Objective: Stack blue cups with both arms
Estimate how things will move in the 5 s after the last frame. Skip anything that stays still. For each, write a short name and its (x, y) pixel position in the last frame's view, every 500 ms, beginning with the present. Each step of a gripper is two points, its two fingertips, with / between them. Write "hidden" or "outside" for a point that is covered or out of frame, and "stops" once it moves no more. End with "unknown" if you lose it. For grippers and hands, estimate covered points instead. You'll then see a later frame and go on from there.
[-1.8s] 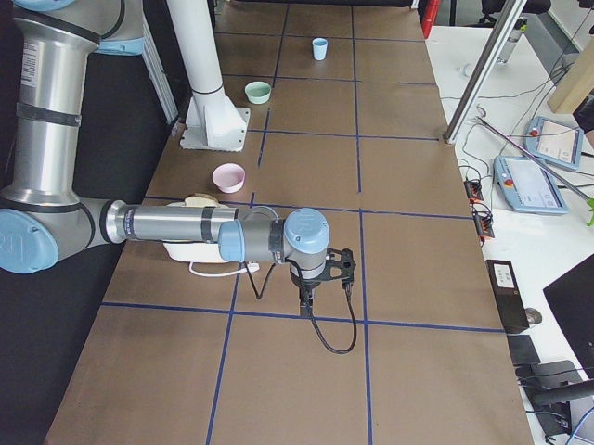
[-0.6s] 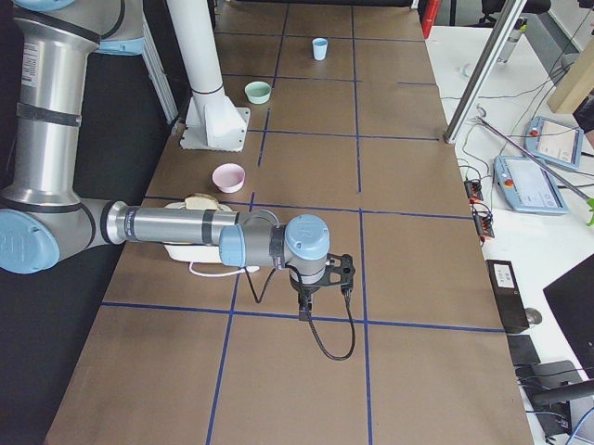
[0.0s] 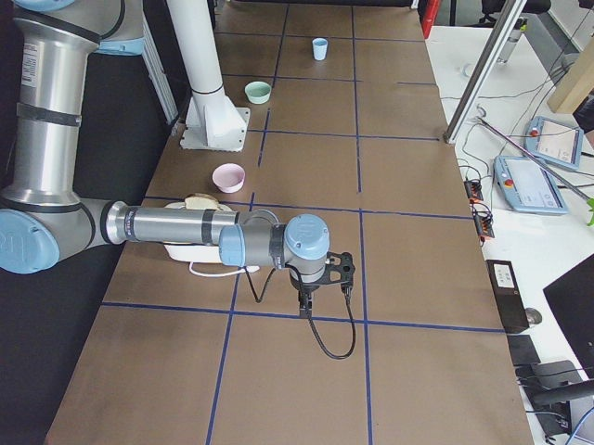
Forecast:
light blue cup: (319, 49) (319, 49) (319, 49) (319, 49) (319, 49) (321, 54) (326, 75) (332, 97) (336, 115) (336, 125) (336, 126)
right gripper: outside outside (323, 27)/(323, 23) (322, 33)/(322, 30) (321, 39)/(321, 36) (321, 48)/(321, 45) (327, 70)/(327, 66) (333, 91)/(333, 87) (336, 109)/(336, 106) (336, 120)/(336, 116) (336, 122)/(336, 117)

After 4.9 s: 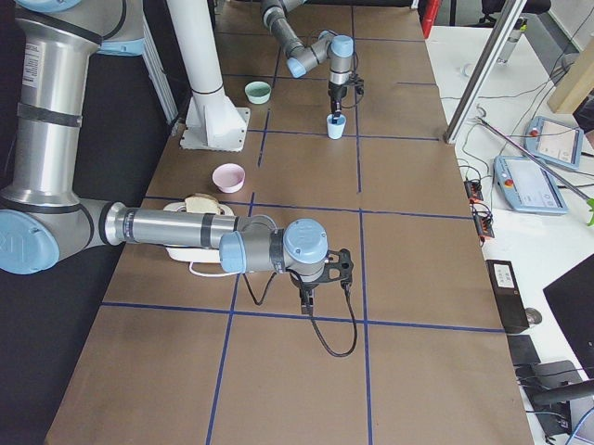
light blue cup: hidden hidden hidden hidden hidden hidden (305, 219) (313, 193) (328, 143) (339, 106) (340, 106)
left gripper: (306, 314)/(306, 310) (304, 301)/(305, 295) (303, 288)/(303, 280) (301, 275)/(302, 265) (298, 274)/(300, 264) (301, 260)/(302, 249) (305, 241)/(305, 231) (314, 204)/(314, 194) (327, 152)/(329, 142) (337, 114)/(340, 105) (339, 113)/(341, 104)
right gripper: (336, 122)/(336, 118) (338, 118)/(338, 113) (340, 113)/(340, 108) (342, 109)/(342, 103) (343, 108)/(343, 103) (348, 96)/(347, 90) (354, 79)/(353, 74) (356, 67)/(354, 61) (353, 58)/(352, 53) (351, 52)/(351, 47) (350, 51)/(350, 46)

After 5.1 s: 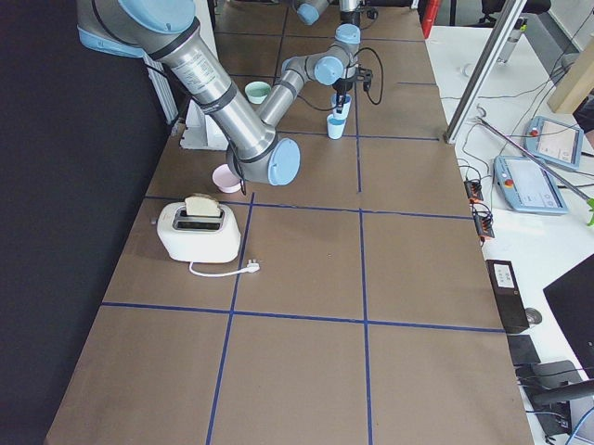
light blue cup: (341, 106) (339, 111) (338, 117) (336, 123) stops
left gripper: (339, 113)/(342, 104) (338, 115)/(340, 107) (336, 117)/(339, 111) (335, 119)/(337, 115) (347, 145)/(350, 141) (359, 181)/(364, 177) (366, 240)/(374, 237) (360, 282)/(368, 279) (355, 319)/(362, 316) (351, 319)/(358, 317) (347, 320)/(354, 317)
right gripper: (350, 51)/(350, 46) (350, 51)/(350, 47) (350, 52)/(350, 47) (350, 52)/(350, 47) (350, 51)/(350, 47) (350, 45)/(350, 41) (349, 20)/(349, 17) outside outside outside outside

